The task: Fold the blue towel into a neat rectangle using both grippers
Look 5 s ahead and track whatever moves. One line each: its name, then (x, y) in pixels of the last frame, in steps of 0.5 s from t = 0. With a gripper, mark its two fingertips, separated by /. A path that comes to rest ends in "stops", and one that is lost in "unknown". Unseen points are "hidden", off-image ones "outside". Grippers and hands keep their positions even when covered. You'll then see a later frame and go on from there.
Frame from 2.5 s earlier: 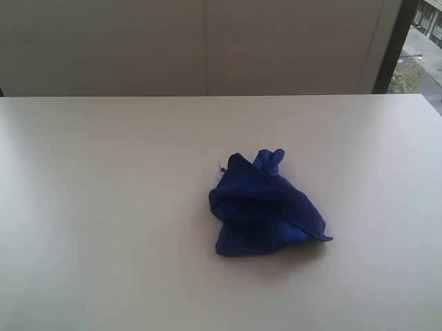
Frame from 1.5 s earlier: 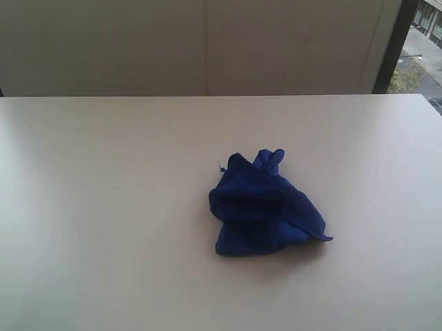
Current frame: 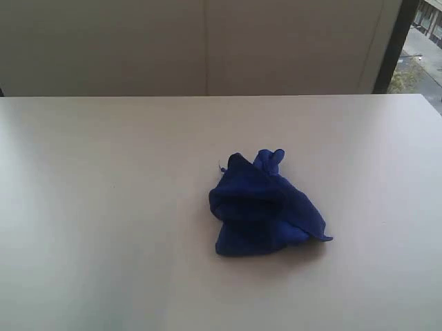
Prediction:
robot's left gripper: outside (105, 121)/(107, 122) (169, 117)/(171, 118) (200, 94)/(201, 96) (218, 103)/(219, 105) (152, 76)/(154, 78) (155, 171)/(155, 173) (239, 163)/(236, 169) (283, 142)/(268, 198) (294, 180)/(277, 220) (281, 184)/(262, 218)
robot's right gripper: outside outside outside outside (372, 178)/(372, 178) (358, 192)/(358, 192) (356, 190)/(356, 190) (356, 193)/(356, 193) stops

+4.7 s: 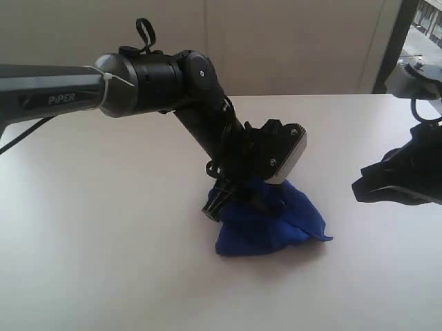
blue towel: (264, 209) (265, 210) (255, 211) (236, 210) (215, 206) (198, 203) (199, 203) (197, 193) (166, 168) (118, 190) (138, 198)
robot's left gripper: (284, 192)/(270, 220) (282, 190)/(264, 223) (263, 170)/(261, 175) (208, 133)/(206, 137) (199, 131)/(197, 136) (199, 131)/(197, 136) (199, 132)/(197, 137) (171, 142)/(169, 147) (113, 116)/(111, 121) (76, 113)/(75, 117) (134, 132)/(131, 136)
robot's right gripper: (356, 194)/(357, 194) (356, 194)/(357, 194) (335, 194)/(340, 191) (290, 208)/(304, 187) (274, 218)/(286, 195) (275, 219)/(278, 196) (281, 206)/(282, 202) (292, 141)/(292, 141) (332, 61)/(332, 61) (389, 59)/(389, 59) (260, 122)/(273, 93)

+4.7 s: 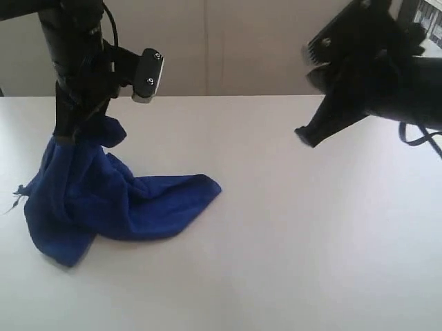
blue towel: (99, 195) (164, 200) (164, 213) (162, 223) (160, 228) stops
robot's left gripper: (94, 125)/(93, 130) (180, 125)/(176, 130) (126, 143)/(124, 147) (118, 123)/(115, 158) (140, 151)/(153, 184) (186, 203)/(194, 228) (169, 245)/(172, 281) (194, 248)/(193, 292) (187, 250)/(184, 287) (173, 269)/(173, 273) (172, 246)/(171, 250)
robot's right gripper: (317, 77)/(317, 77) (281, 115)/(305, 71) (272, 141)/(291, 104) (266, 154)/(282, 118) (262, 181)/(266, 145) (262, 182)/(266, 146) (261, 183)/(265, 147) (260, 188)/(264, 152) (258, 189)/(262, 153) (257, 226)/(256, 191) (247, 240)/(244, 208)

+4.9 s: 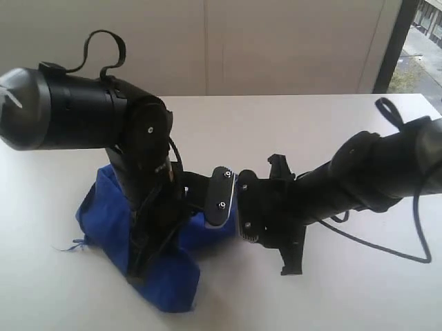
blue towel: (158, 228) (155, 222) (154, 200) (154, 189) (164, 194) (177, 195) (199, 203) (209, 211) (202, 211) (189, 210) (181, 200)
robot's left gripper: (172, 250)/(171, 254) (160, 240)/(159, 244) (67, 184)/(66, 189) (13, 115)/(13, 120) (1, 117)/(1, 123) outside (4, 153)/(4, 159) outside outside (38, 150)/(39, 154) (63, 147)/(63, 151)
robot's right gripper: (253, 244)/(250, 211) (238, 217)/(237, 211) (247, 149)/(247, 148) (316, 151)/(317, 150) (347, 133)/(347, 132) (342, 146)/(342, 145) (391, 136)/(392, 134) (398, 167)/(399, 165) (362, 169)/(362, 167) (328, 152)/(329, 151) (299, 145)/(299, 144)

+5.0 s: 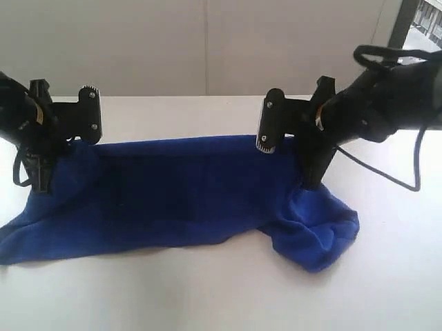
blue towel: (181, 200) (184, 205) (185, 208) (185, 208) (184, 209) (172, 218) (166, 221) (168, 219) stops
robot's left gripper: (63, 147)/(63, 151) (58, 136)/(67, 169) (72, 130)/(94, 153) (92, 206)/(94, 208) (83, 225)/(84, 227) (42, 240)/(43, 242) (21, 235)/(22, 237) (24, 233)/(25, 235) (25, 232)/(26, 234) stops
robot's right gripper: (299, 145)/(299, 144) (293, 154)/(301, 125) (271, 111)/(278, 103) (242, 180)/(242, 180) (247, 208)/(247, 208) (255, 204)/(255, 204) (269, 217)/(270, 217) (285, 204)/(285, 204) (300, 176)/(301, 175) (259, 206)/(273, 186) (265, 215)/(277, 199)

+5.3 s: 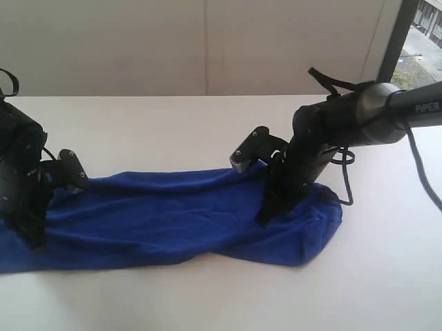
blue towel: (168, 218) (168, 217) (174, 210) (174, 211) (174, 211) (174, 211) (175, 211) (176, 212) (176, 212) (178, 213) (182, 217)
robot's right gripper: (269, 211)/(274, 205) (285, 185)/(286, 184) (293, 134)/(293, 133) (289, 139)/(305, 118) (287, 172)/(295, 168) (287, 221)/(287, 220) (304, 235)/(305, 234) (339, 249)/(339, 248) (318, 237)/(318, 237) (325, 254)/(325, 254) (359, 273)/(359, 273)

